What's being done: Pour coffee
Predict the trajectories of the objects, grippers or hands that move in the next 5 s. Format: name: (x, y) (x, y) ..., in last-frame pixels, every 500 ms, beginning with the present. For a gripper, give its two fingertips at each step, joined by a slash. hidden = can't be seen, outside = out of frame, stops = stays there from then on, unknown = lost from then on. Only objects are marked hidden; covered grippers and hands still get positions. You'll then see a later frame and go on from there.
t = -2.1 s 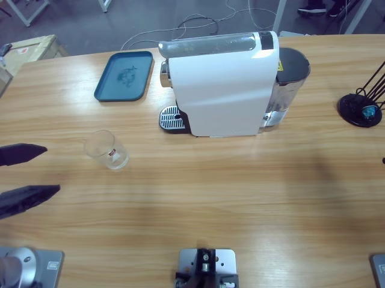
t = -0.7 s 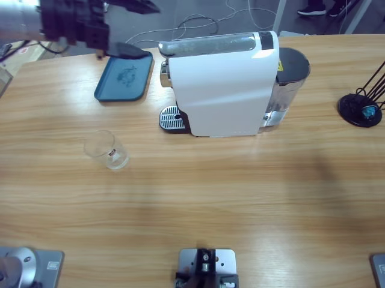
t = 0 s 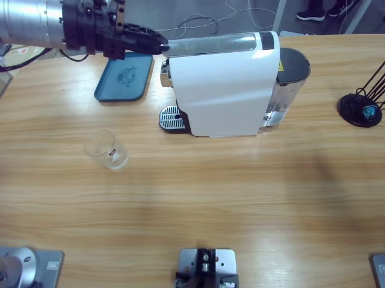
blue coffee capsule: (369, 112) (369, 112) (369, 112) hidden hidden hidden hidden hidden hidden hidden (172, 26)
silver coffee machine lever: (209, 44) (251, 19) stops
left gripper: (168, 41)/(170, 47) outside (88, 89)/(108, 106) (76, 96)/(106, 126) (87, 101)/(116, 133) (91, 103)/(121, 135) (88, 101)/(119, 131) (88, 102)/(119, 131) (86, 107)/(116, 136) (74, 112)/(103, 143) (65, 116)/(93, 149)
right gripper: outside outside outside (362, 112)/(368, 104) (360, 113)/(364, 105) (360, 112)/(363, 105) (362, 111)/(364, 106) outside outside outside (175, 38)/(174, 23)

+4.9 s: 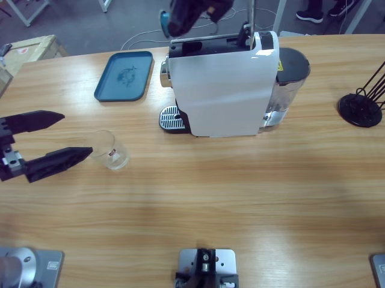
blue coffee capsule: (169, 24) (182, 36) hidden hidden hidden hidden hidden hidden hidden hidden hidden
silver coffee machine lever: (251, 19) (251, 19) (251, 19) (252, 19) (252, 19) (252, 19) (231, 28) (209, 38) (206, 41) (207, 43) (208, 45)
left gripper: (65, 116)/(93, 149) (65, 115)/(93, 148) (65, 115)/(93, 148) (66, 116)/(94, 149) (67, 117)/(94, 149) (67, 118)/(94, 150) (66, 118)/(93, 149) (65, 117)/(91, 149) (69, 125)/(97, 150) (75, 135)/(106, 151) (81, 145)/(114, 153)
right gripper: (173, 35)/(172, 20) (184, 49)/(184, 34) (191, 51)/(192, 39) outside outside outside outside (154, 6)/(162, 0) (211, 46)/(226, 33) (281, 96)/(306, 74) (352, 146)/(384, 115)

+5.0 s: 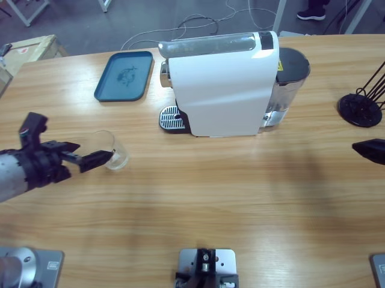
clear glass cup: (106, 150) (105, 146) (104, 142) (129, 98) (160, 106) (165, 109) stops
left gripper: (81, 145)/(114, 153) (92, 138)/(119, 153) (103, 130)/(125, 153) (135, 85)/(147, 110) (164, 96)/(174, 119) (170, 98)/(179, 121) (130, 91)/(144, 123) (109, 92)/(127, 127) (102, 99)/(123, 131) (95, 106)/(119, 135) (93, 109)/(118, 137)
right gripper: (352, 146)/(384, 115) (362, 147)/(384, 116) (372, 149)/(384, 117) (378, 151)/(384, 119) (378, 147)/(384, 116) (378, 146)/(384, 115) outside outside outside (267, 23)/(269, 18) outside

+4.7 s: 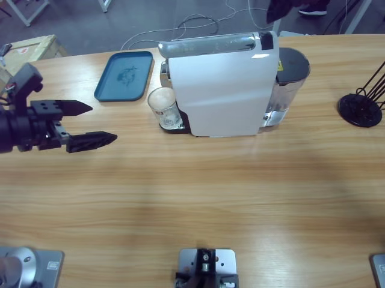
left gripper: (93, 109)/(117, 137) (93, 109)/(118, 137) (93, 109)/(118, 136) (94, 109)/(119, 136) (94, 110)/(119, 138) (95, 111)/(120, 138) (96, 111)/(121, 137) (96, 112)/(121, 139) stops
right gripper: (267, 23)/(269, 18) outside outside outside outside (268, 22)/(270, 17) (268, 29)/(269, 24) (264, 31)/(265, 26) (264, 26)/(265, 20) (268, 24)/(269, 19) (267, 31)/(269, 26)

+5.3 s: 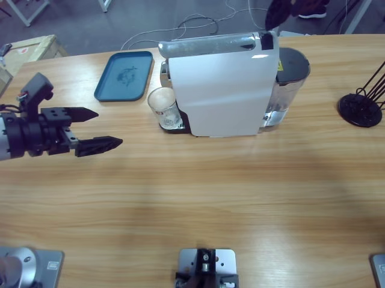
right gripper: (266, 31)/(267, 26) (265, 33)/(266, 28) outside (252, 39)/(253, 32) (255, 58)/(256, 50) (270, 58)/(276, 48) (306, 97)/(340, 77) (319, 125)/(361, 100) (328, 127)/(368, 99) stops

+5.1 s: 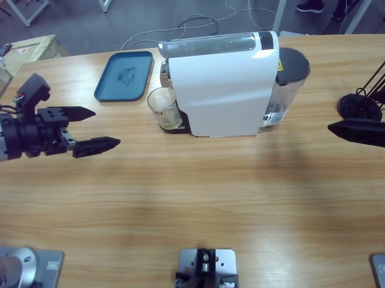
clear glass cup: (165, 109) (165, 109) (165, 109) (165, 109) (165, 109) (165, 109) (165, 111) (114, 76) (106, 49) (118, 60) (117, 67)
left gripper: (96, 114)/(120, 141) (99, 116)/(123, 143) (103, 118)/(128, 143) (131, 93)/(152, 118) (152, 92)/(171, 116) (162, 92)/(180, 116) (166, 95)/(181, 116) (107, 61)/(129, 74) (106, 37)/(120, 41) (119, 48)/(131, 53) (117, 54)/(129, 61)
right gripper: (328, 127)/(368, 97) (325, 128)/(364, 98) (322, 130)/(361, 100) (321, 136)/(360, 106) (312, 146)/(351, 114) (301, 148)/(339, 118) (296, 147)/(333, 118) (294, 148)/(331, 118) (284, 152)/(320, 124) (277, 157)/(310, 130) (294, 157)/(329, 127)

